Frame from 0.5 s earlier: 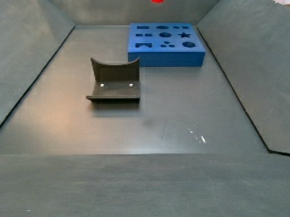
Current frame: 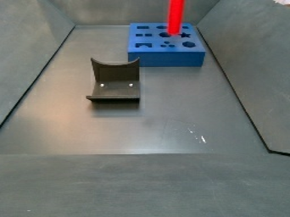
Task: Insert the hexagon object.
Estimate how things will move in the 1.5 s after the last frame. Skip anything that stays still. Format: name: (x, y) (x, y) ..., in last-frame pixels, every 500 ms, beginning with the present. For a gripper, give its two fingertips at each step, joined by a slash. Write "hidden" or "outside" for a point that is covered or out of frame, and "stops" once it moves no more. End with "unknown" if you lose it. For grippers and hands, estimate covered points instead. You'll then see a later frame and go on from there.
red hexagonal peg: (176, 13) (192, 20) (193, 22) (195, 26)
robot gripper: outside (186, 6)/(202, 6) (188, 12)/(204, 12) (189, 18)/(205, 18)

